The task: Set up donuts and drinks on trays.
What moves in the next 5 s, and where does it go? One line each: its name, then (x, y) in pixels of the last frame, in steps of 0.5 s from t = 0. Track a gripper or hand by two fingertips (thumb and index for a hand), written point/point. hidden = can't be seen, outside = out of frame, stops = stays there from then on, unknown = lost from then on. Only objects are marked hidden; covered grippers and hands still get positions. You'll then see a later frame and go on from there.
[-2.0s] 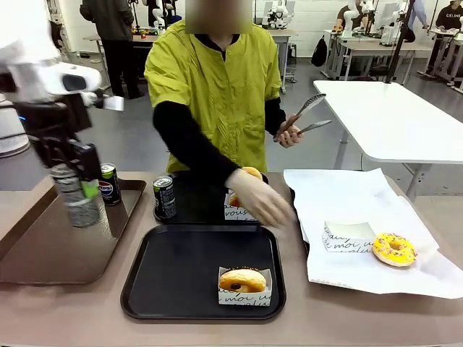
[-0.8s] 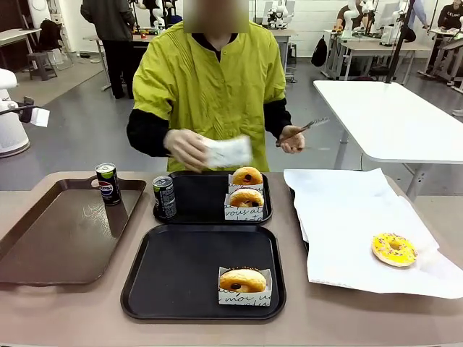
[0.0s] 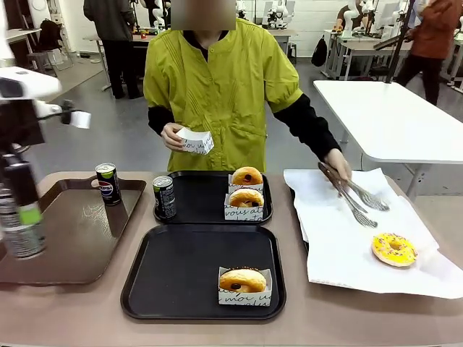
Pepsi can: (20, 223) (101, 211) (138, 207) (155, 216) (154, 231) (159, 238) (161, 236) (89, 246) (79, 247) (101, 245) (146, 241)
white printed paper box: (195, 141) (195, 140) (194, 142) (199, 152) (204, 149) (214, 151) (238, 205) (242, 238) (242, 245) stops
yellow sprinkled donut: (394, 249) (400, 255) (404, 260) (366, 186) (236, 133) (213, 140) (236, 192) (241, 231) (242, 239) stops
metal tongs: (352, 195) (375, 213) (375, 218) (346, 178) (265, 132) (253, 121) (291, 98) (294, 102) (288, 109) (279, 112) (270, 111)
hand on the left: (185, 129)/(184, 140) (187, 127)/(185, 140) (183, 130)/(183, 142) (187, 140)/(189, 151) (193, 137)/(195, 148) (198, 140)/(202, 150) (219, 184)/(221, 202) (226, 220)/(223, 243) (203, 195)/(198, 210) (184, 171)/(178, 179) outside
hand on the right: (346, 181)/(343, 190) (367, 201)/(360, 208) (367, 210)/(360, 213) (345, 175)/(338, 180) (275, 133)/(277, 139) (266, 119)/(268, 130) (287, 119)/(289, 120) (287, 120)/(292, 119) (282, 125)/(282, 128) (273, 128)/(272, 134) (261, 125)/(263, 132)
robot's left gripper: (22, 224)/(13, 212) (115, 214)/(101, 203) (151, 210)/(137, 201) (166, 219)/(152, 209) (166, 237)/(152, 227) (168, 241)/(155, 231) (174, 238)/(161, 228) (96, 255)/(89, 239) (99, 249)/(91, 234) (103, 250)/(95, 234) (160, 241)/(147, 229)

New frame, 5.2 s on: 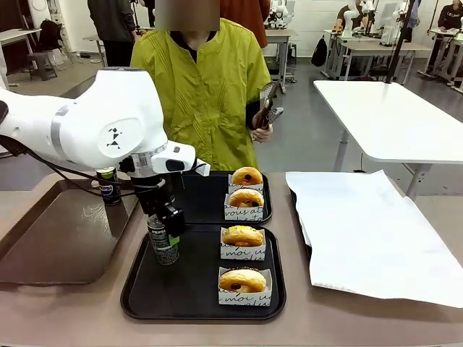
metal tongs: (266, 111) (269, 114) (277, 117) stops
hand on the right: (256, 124)/(260, 131) (258, 125)/(261, 132) (266, 127)/(268, 134) stops
robot's left gripper: (171, 242)/(158, 230) (174, 248)/(162, 235) (176, 247)/(162, 233) (178, 236)/(158, 216) (163, 223)/(133, 209) (146, 228)/(112, 216) (152, 228)/(118, 216) (90, 192)/(56, 186) (23, 192)/outside (15, 183)/outside outside

